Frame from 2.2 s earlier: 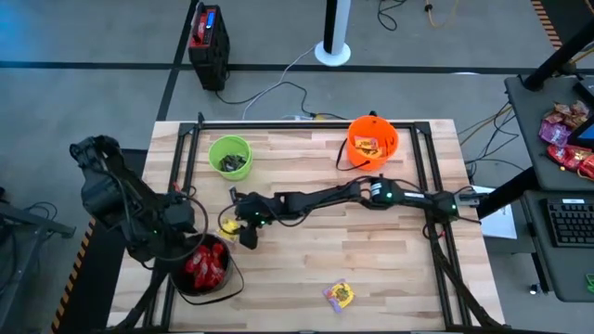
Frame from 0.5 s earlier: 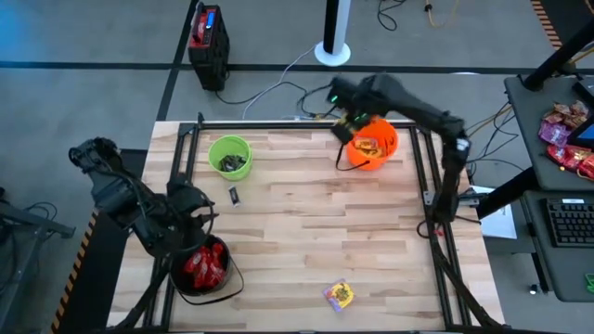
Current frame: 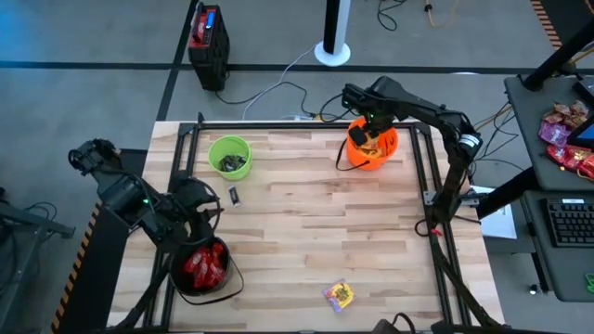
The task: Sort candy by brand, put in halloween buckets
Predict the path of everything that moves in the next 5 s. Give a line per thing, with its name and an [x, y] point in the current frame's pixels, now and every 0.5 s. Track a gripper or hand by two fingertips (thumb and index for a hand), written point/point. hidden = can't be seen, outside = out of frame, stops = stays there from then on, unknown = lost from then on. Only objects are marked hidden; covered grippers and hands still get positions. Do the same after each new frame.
small dark chocolate bar: [234, 196] [234, 196] [234, 196] [234, 196] [234, 196] [233, 195] [232, 192] hidden hidden [295, 217] [294, 215]
robot's left gripper: [219, 200]/[223, 208] [221, 194]/[225, 203] [218, 190]/[222, 199] [210, 176]/[212, 186] [208, 163]/[211, 173] [208, 163]/[212, 173] [208, 163]/[212, 173] [209, 166]/[213, 175] [216, 187]/[217, 197] [232, 180]/[234, 188] [260, 192]/[260, 199]
robot's right gripper: [378, 134]/[380, 133] [352, 123]/[362, 118] [266, 166]/[274, 159] [242, 196]/[250, 188] [233, 204]/[241, 197] [232, 205]/[238, 199] [240, 202]/[240, 202] [279, 205]/[280, 205] [294, 199]/[294, 199] [299, 215]/[300, 211] [301, 225]/[303, 216]

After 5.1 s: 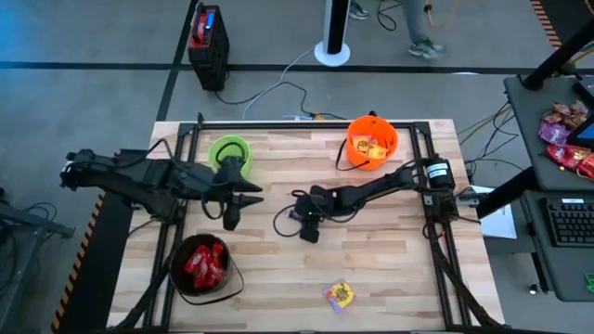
small dark chocolate bar: [294, 214] [303, 199] [305, 177] [298, 184] [298, 182] hidden hidden hidden hidden hidden hidden
robot's left gripper: [262, 191]/[263, 199] [273, 201]/[272, 208] [293, 198]/[293, 200] [302, 183]/[301, 193] [302, 184]/[302, 185] [288, 167]/[288, 167] [232, 148]/[232, 149] [227, 151]/[232, 155] [223, 147]/[231, 153] [242, 153]/[247, 162] [247, 161]/[251, 171]
robot's right gripper: [302, 225]/[304, 218] [307, 207]/[307, 206] [310, 183]/[310, 182] [304, 190]/[304, 189] [303, 191]/[303, 190] [305, 173]/[310, 162] [313, 165]/[320, 154] [319, 180]/[325, 171] [334, 240]/[340, 232] [349, 308]/[353, 296] [334, 303]/[338, 293]

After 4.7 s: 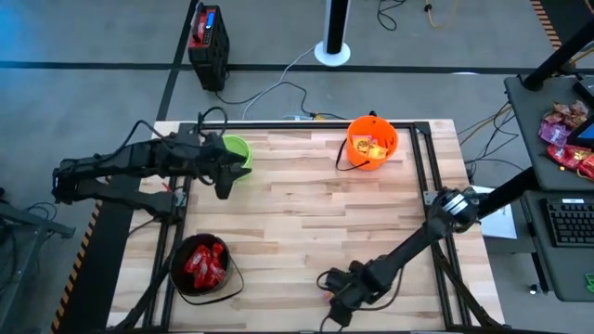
yellow and purple candy packet: [339, 295] [337, 291] [339, 259] [356, 187] [367, 146] hidden hidden [368, 148] stops
robot's left gripper: [247, 158]/[251, 168] [249, 162]/[253, 172] [254, 165]/[258, 175] [253, 166]/[257, 176] [257, 168]/[262, 177] [267, 167]/[271, 177] [226, 153]/[227, 166] [208, 163]/[206, 176] [218, 172]/[217, 184] [231, 178]/[232, 190] [232, 178]/[232, 190]
robot's right gripper: [338, 305]/[343, 293] [336, 297]/[337, 295] [336, 263]/[336, 263] [365, 141]/[365, 141] [365, 131]/[374, 129] [316, 135]/[320, 125] [327, 166]/[327, 155] [359, 168]/[358, 158] [379, 177]/[377, 167] stops

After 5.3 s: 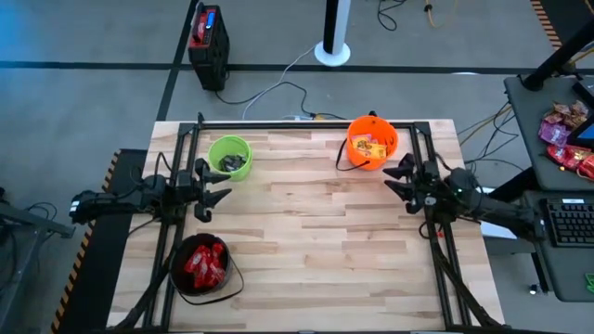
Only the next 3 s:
human hand: outside outside outside outside [592, 273]/[587, 266] [583, 262]/[567, 252] [575, 254]/[555, 243]
robot's right gripper: [380, 181]/[379, 172] [373, 198]/[373, 187] stops

